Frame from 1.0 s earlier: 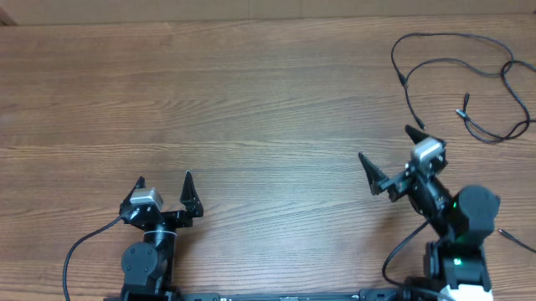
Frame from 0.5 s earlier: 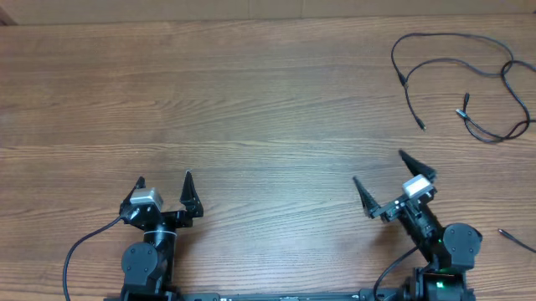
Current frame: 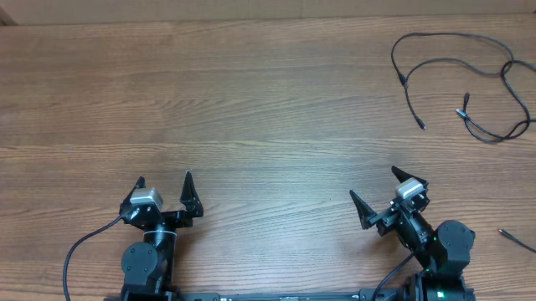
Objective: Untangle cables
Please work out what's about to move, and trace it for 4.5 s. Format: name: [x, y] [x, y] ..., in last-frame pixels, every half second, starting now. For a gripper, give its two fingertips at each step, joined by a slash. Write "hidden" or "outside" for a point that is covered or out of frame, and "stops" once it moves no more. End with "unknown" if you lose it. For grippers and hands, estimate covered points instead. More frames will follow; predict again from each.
robot's right gripper: [353, 191]/[390, 168] [358, 188]/[399, 164] [358, 188]/[399, 164] [358, 188]/[399, 164] [364, 183]/[407, 161] [376, 174]/[422, 161] [390, 167]/[434, 165] [392, 165]/[437, 163] [390, 167]/[432, 166] [390, 167]/[432, 166]

